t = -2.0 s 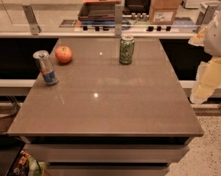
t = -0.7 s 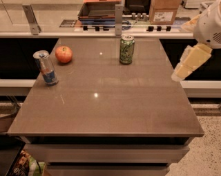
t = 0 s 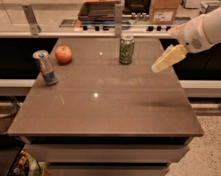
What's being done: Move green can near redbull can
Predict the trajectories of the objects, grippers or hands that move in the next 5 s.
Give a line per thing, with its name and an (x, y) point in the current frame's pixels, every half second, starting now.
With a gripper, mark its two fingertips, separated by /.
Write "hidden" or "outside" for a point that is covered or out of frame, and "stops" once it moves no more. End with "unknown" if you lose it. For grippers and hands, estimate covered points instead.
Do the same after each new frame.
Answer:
robot gripper: (154, 69)/(168, 31) (148, 65)/(164, 31) (142, 60)/(160, 31) (137, 58)/(156, 32) (133, 60)/(152, 34) (127, 61)/(146, 38) (124, 60)/(143, 38) (121, 58)/(140, 37) (118, 57)/(136, 37) (117, 53)/(131, 39) (117, 51)/(125, 41)

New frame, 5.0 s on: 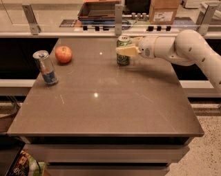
green can: (124, 51) (123, 51) (123, 51) (118, 50) (112, 48) (104, 50) (96, 53) (88, 58) (80, 64) (74, 68) (69, 72)
robot gripper: (117, 51)/(125, 41) (117, 50)/(125, 41) (117, 50)/(124, 41) (112, 49)/(120, 40) (105, 48)/(114, 38) (97, 50)/(105, 40) (88, 54)/(97, 42) (80, 59)/(88, 47) (72, 65)/(81, 52) (65, 70)/(74, 57) (60, 73)/(69, 60)

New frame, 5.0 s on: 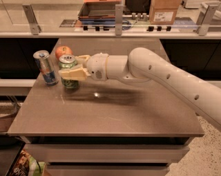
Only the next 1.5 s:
green can: (69, 72) (66, 74) (65, 74) (64, 74)
robot gripper: (60, 73)/(69, 60) (57, 75)/(66, 62) (55, 76)/(64, 62) (55, 75)/(64, 62)

